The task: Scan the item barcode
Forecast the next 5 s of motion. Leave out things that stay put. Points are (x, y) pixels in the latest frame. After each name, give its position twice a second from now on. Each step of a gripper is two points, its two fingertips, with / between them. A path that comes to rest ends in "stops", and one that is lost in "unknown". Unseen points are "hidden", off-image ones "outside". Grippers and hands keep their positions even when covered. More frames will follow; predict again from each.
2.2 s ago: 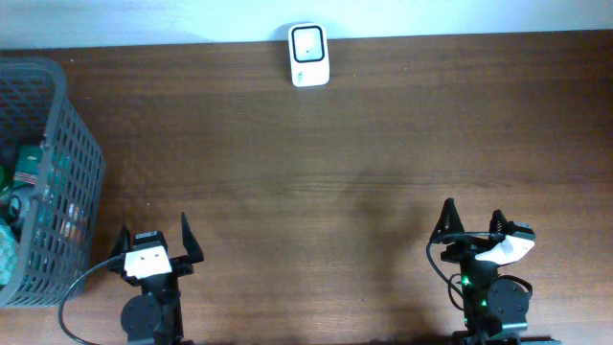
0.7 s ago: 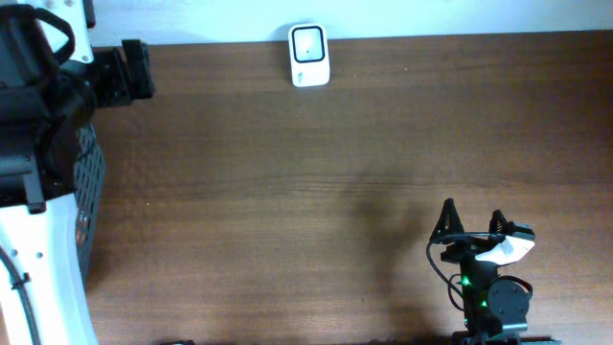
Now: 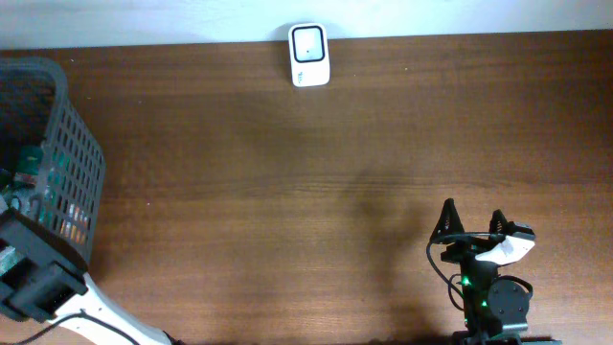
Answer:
green-lidded jar: (2, 178) hidden hidden hidden (232, 119) (266, 130) (299, 142) (308, 145) stops
green 3M gloves package: (27, 187) (27, 187) (27, 187) (27, 187) (27, 187) (27, 187) (27, 187) (27, 187) (27, 187) (10, 212) (74, 109)
robot's left gripper: outside outside/(10, 156) outside (15, 42)/(49, 17) (265, 129)/(293, 126) (298, 140)/(324, 138) (118, 58)/(179, 36) outside/(25, 168) (20, 194)/(57, 186) outside outside

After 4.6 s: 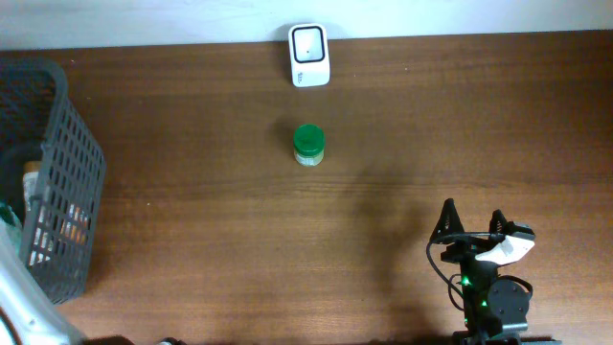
green 3M gloves package: (5, 220) (91, 81) (236, 198) (241, 202) stops
white tube with gold cap: (36, 215) hidden (36, 215) (36, 215) hidden hidden hidden hidden (102, 129) (286, 146) (351, 183)
small orange tissue pack: (74, 222) hidden (74, 222) (74, 222) (74, 222) (76, 219) (79, 215) (82, 210) hidden (83, 207) (83, 207)
robot's left gripper: outside (88, 45)/(88, 45) (234, 158)/(253, 156) outside (14, 202)/(45, 188) (38, 206)/(41, 205) (38, 205)/(40, 204) (38, 205)/(41, 204) outside (331, 141)/(333, 142) (354, 156)/(374, 164)

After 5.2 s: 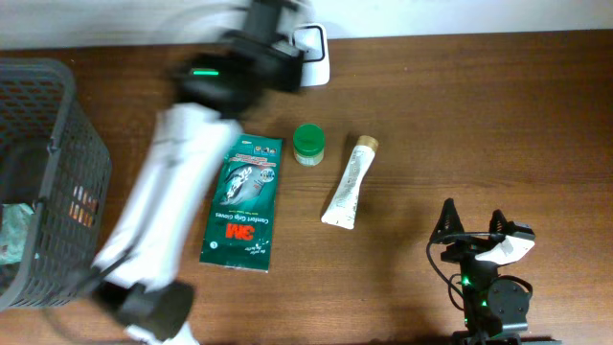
light teal wipes packet: (15, 234) (15, 234) hidden hidden hidden hidden (312, 230) stops
small orange tissue pack: (83, 207) (83, 207) (83, 207) (83, 207) (83, 207) (83, 207) (83, 207) (83, 207) (83, 207) (57, 194) (257, 115)
robot's left gripper: (270, 51)/(302, 55) outside/(8, 178) (5, 230)/(32, 217) (4, 224)/(36, 214) (20, 227)/(20, 227) (154, 91)/(154, 91) (278, 179)/(309, 183) outside (52, 200)/(77, 187) (47, 176)/(47, 176) (259, 103)/(259, 103)

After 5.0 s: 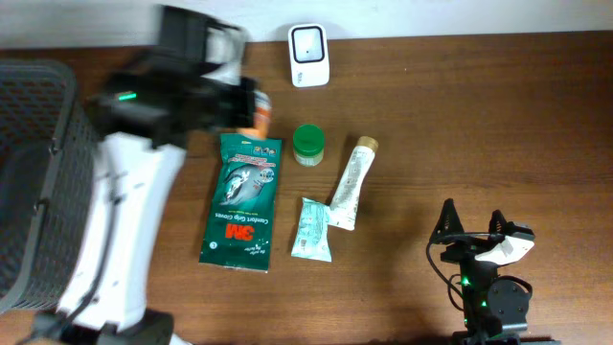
small orange tissue pack: (257, 115) (377, 185) (378, 190) (378, 190) (378, 190) (378, 190) (378, 190) (389, 189) (412, 193) (428, 207) (386, 175)
robot's left gripper: (259, 103)/(259, 103) (381, 173)/(381, 173) (361, 154)/(390, 157) (108, 76)/(164, 78) stops
robot's right gripper: (450, 201)/(493, 210) (450, 201)/(493, 210) (450, 201)/(493, 210) (450, 201)/(493, 210) (450, 201)/(493, 210) (450, 201)/(493, 210) (421, 190)/(465, 189) (369, 189)/(387, 191) (389, 192)/(433, 182) (411, 199)/(436, 198) (378, 161)/(379, 161)

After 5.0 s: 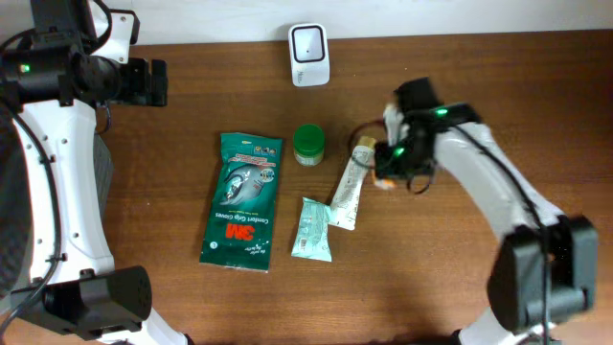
small orange tissue pack: (385, 174) (403, 187) (408, 190) (409, 190) (402, 177) (373, 129) (339, 48) hidden (341, 17) (444, 132) (485, 174)
robot's right gripper: (379, 169)/(379, 169) (398, 191)/(409, 196) (443, 166)/(462, 172) (410, 196)/(422, 200) (415, 201)/(425, 205) (383, 145)/(383, 145) (369, 112)/(369, 112) (322, 34)/(322, 34) (317, 35)/(317, 35) (484, 158)/(484, 158) (380, 162)/(413, 175)

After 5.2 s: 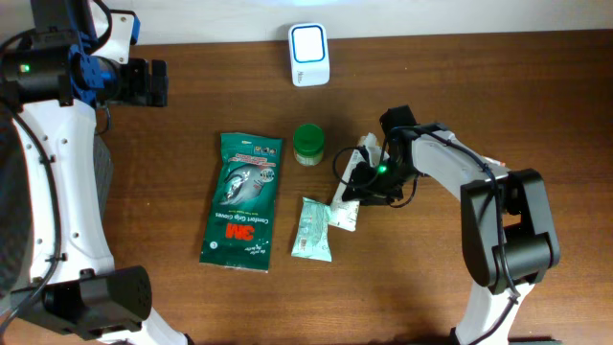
white tube with gold cap: (352, 184) (363, 176) (358, 126) (340, 69) (362, 41) (434, 90) (464, 169) (466, 171) (470, 175) (473, 178) (473, 178)
light teal wipes packet: (312, 230) (312, 230) (312, 230) (312, 230) (312, 230) (312, 230) (316, 223) (324, 207) (340, 183) (365, 151) (374, 137)
robot's right gripper: (348, 201)/(360, 203) (367, 186)/(373, 188) (368, 142)/(368, 142) (343, 15)/(343, 14) (341, 53)/(341, 52) (461, 114)/(462, 114) (422, 140)/(445, 146) (314, 214)/(325, 201) (382, 176)/(382, 176) (367, 156)/(372, 159) (402, 95)/(403, 95)

